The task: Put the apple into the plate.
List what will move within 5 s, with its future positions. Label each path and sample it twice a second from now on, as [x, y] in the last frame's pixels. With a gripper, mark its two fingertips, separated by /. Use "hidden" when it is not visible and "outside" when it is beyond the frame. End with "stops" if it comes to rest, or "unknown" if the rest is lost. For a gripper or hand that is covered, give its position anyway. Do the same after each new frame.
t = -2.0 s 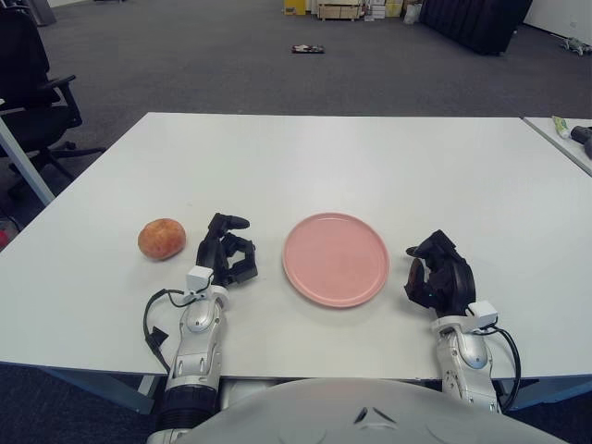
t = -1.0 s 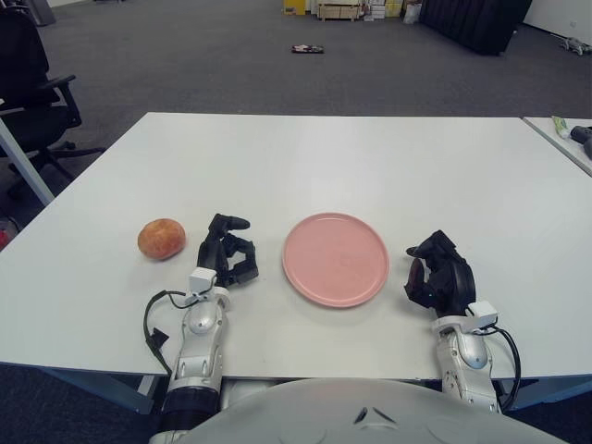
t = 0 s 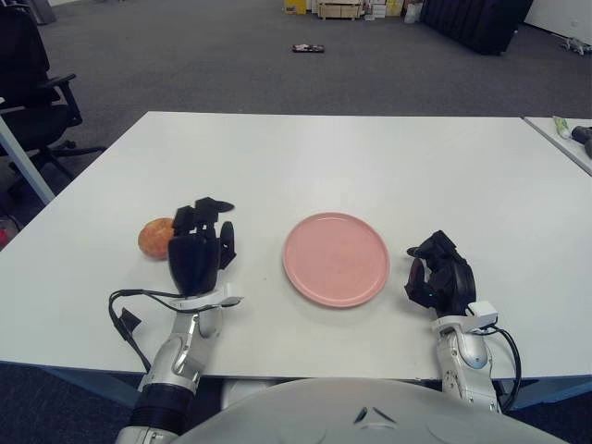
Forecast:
red apple: [162, 239] [162, 239] [162, 239] hidden hidden hidden [155, 214] [158, 210] [160, 207] [165, 207] [171, 207]
left gripper: [228, 221]/[234, 206] [224, 215]/[185, 177] [221, 218]/[163, 169] [221, 225]/[166, 174] [216, 226]/[164, 174] [212, 217]/[159, 169] [198, 209]/[141, 170] [192, 200]/[142, 170] [186, 191]/[142, 170] [192, 194]/[159, 176] [195, 199]/[173, 184]

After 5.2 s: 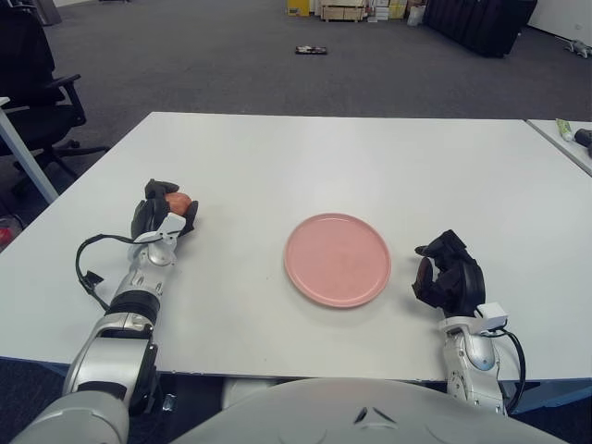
red apple: [174, 207] [180, 207] [183, 207] [185, 208] [186, 209] [192, 209] [200, 208] [223, 208] [256, 209] [291, 217] [314, 244]
left gripper: [196, 201]/[179, 188] [200, 206]/[188, 188] [202, 210]/[194, 189] [203, 212]/[197, 190] [204, 215]/[200, 191] [210, 216]/[207, 192] [218, 216]/[216, 193] [241, 219]/[241, 196] [272, 223]/[276, 200] [303, 235]/[313, 213] [323, 266]/[340, 248]

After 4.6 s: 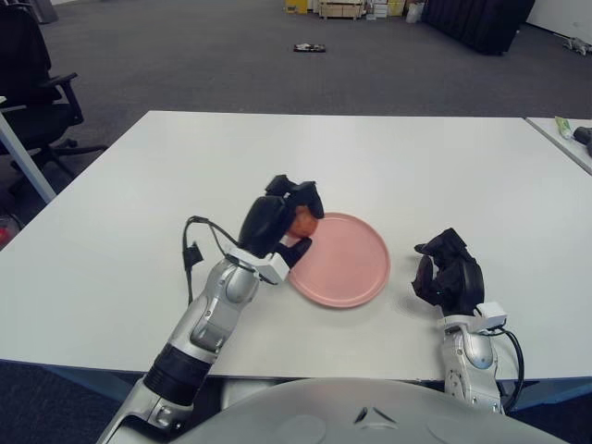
red apple: [298, 219] [318, 250] [336, 262] [336, 261] [335, 261] [335, 260] [336, 259] stops
left gripper: [310, 239]/[321, 217] [327, 273]/[344, 256] [342, 284]/[362, 272] [342, 283]/[362, 272] [341, 283]/[361, 272] [339, 288]/[364, 262] [338, 286]/[369, 231] [326, 265]/[350, 196] [298, 237]/[307, 173] [271, 209]/[265, 150] [253, 211]/[255, 188]

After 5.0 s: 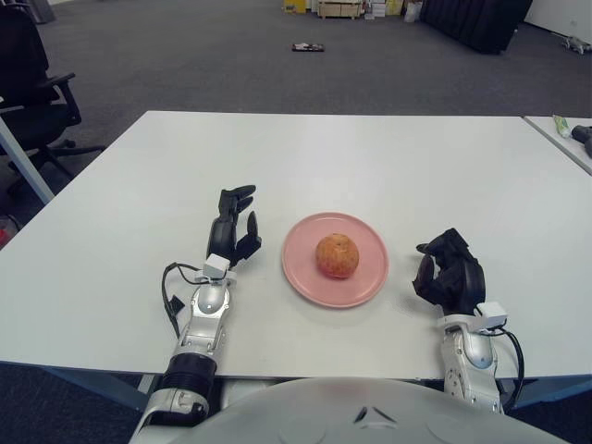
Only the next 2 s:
left gripper: [253, 211]/[255, 188] [249, 210]/[254, 202] [253, 218]/[253, 211] stops

